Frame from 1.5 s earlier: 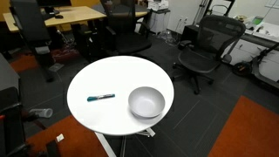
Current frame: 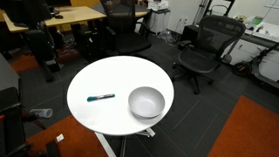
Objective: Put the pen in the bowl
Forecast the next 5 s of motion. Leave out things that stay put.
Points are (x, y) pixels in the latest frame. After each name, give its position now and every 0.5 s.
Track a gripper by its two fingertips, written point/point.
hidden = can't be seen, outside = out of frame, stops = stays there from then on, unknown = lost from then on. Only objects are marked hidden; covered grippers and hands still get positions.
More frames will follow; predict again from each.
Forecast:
teal marker pen: (101, 98) (101, 98) (101, 98) (101, 98) (101, 98) (101, 98) (101, 98) (101, 97) (102, 95) (106, 90) (117, 80)
gripper: (58, 70)/(56, 58) (66, 77)/(66, 65) (73, 82)/(73, 69) (79, 89)/(79, 76) (87, 95)/(87, 82) (95, 98)/(95, 85) (101, 99)/(102, 87) (107, 99)/(107, 89) (108, 96)/(108, 94) (112, 92)/(112, 89) (125, 80)/(124, 78)

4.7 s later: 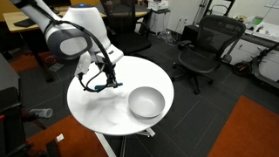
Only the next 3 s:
teal marker pen: (109, 86) (121, 77) (134, 74) (143, 78) (150, 88) (150, 97) (145, 106)
gripper: (116, 87)/(116, 85) (129, 78)/(129, 75) (141, 73)/(141, 71) (155, 78)/(154, 76) (160, 90)/(159, 87) (159, 95)/(158, 91) (161, 95)/(156, 83)

